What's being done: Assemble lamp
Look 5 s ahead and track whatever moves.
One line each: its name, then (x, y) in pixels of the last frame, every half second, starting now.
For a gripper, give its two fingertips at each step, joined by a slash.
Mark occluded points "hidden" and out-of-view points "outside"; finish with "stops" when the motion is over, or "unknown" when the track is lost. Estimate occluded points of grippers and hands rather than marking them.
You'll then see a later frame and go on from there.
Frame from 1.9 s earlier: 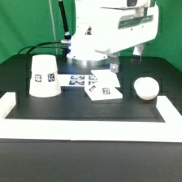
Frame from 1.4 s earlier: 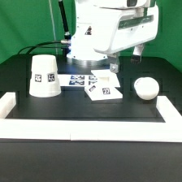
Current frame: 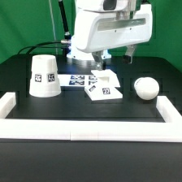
white lamp base: (104, 86) (104, 86) (104, 86) (104, 86) (104, 86) (104, 86) (104, 86) (105, 88) (112, 97) (121, 102) (130, 107)
gripper: (103, 69)/(124, 64) (92, 68)/(118, 65) (92, 69)/(118, 66) (91, 67)/(116, 65) (92, 73)/(116, 71) (91, 79)/(115, 76) (94, 79)/(112, 76) (96, 80)/(114, 78) (103, 89)/(124, 86) (109, 93)/(129, 90) (112, 94)/(135, 93)

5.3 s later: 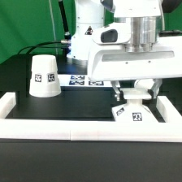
white lamp base: (135, 110) (148, 113) stops
gripper: (122, 100)/(147, 98) (136, 104)/(162, 103) (133, 105)/(166, 104) (128, 89)/(160, 88) (128, 84)/(159, 82) (136, 84)/(165, 82) (136, 85)/(165, 83) (137, 81)/(164, 80) (135, 81)/(162, 80) (136, 83)/(162, 82) (135, 88)/(161, 88)

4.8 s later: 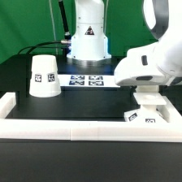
white lamp bulb: (146, 88) (146, 88) (145, 88) (144, 87) (143, 82) (145, 74) (148, 60) (153, 53) (153, 58) (156, 46) (157, 49)
gripper: (135, 87)/(162, 86) (133, 90)/(159, 89) (131, 91)/(157, 91) (133, 91)/(154, 91) (130, 82)/(152, 80) (132, 69)/(155, 68) (135, 65)/(159, 63) (140, 54)/(166, 52) (141, 57)/(167, 54) (142, 40)/(170, 39) (143, 41)/(171, 40)

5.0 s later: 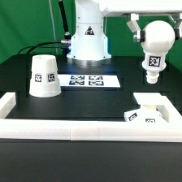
white lamp bulb: (157, 49) (155, 54) (155, 58) (154, 64) (154, 69) (155, 72) (155, 75) (153, 75) (152, 75) (150, 76) (145, 76)
gripper: (143, 41)/(171, 40) (141, 46)/(169, 45) (142, 49)/(169, 49) (141, 55)/(167, 54) (141, 61)/(168, 60) (141, 65)/(167, 64) (142, 66)/(168, 65) (139, 66)/(171, 65) (139, 62)/(171, 61) (138, 58)/(171, 57) (133, 58)/(166, 58)

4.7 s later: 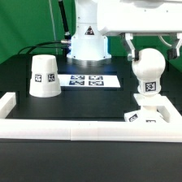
white lamp bulb: (149, 76) (143, 76) (140, 76) (140, 76) (140, 76) (140, 76) (140, 76) (140, 76) (140, 76) (140, 76) (142, 76)
gripper: (136, 60)/(169, 59) (132, 58)/(165, 58) (126, 57)/(160, 57) (126, 59)/(160, 57) (129, 62)/(162, 56) (123, 66)/(156, 60) (121, 67)/(155, 61) (121, 68)/(155, 62) (121, 68)/(154, 62) (122, 75)/(155, 69) (125, 75)/(153, 70)

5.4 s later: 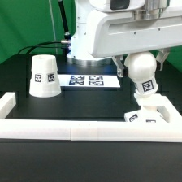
white lamp base: (148, 115) (149, 114) (149, 113) (150, 112) (151, 111) (151, 112) (150, 113) (150, 112) (152, 111) (152, 111) (154, 109)
white lamp bulb: (142, 76) (147, 75) (151, 74) (154, 73) (156, 73) (157, 72) (157, 72) (159, 72) (163, 71) (166, 68) (168, 69)
gripper: (126, 75)/(153, 70) (131, 72)/(160, 70) (134, 70)/(162, 70) (135, 71)/(163, 71) (139, 69)/(168, 70) (141, 68)/(170, 70) (140, 68)/(169, 70) (144, 69)/(171, 70) (147, 68)/(174, 70) (151, 66)/(177, 68) (154, 65)/(179, 67)

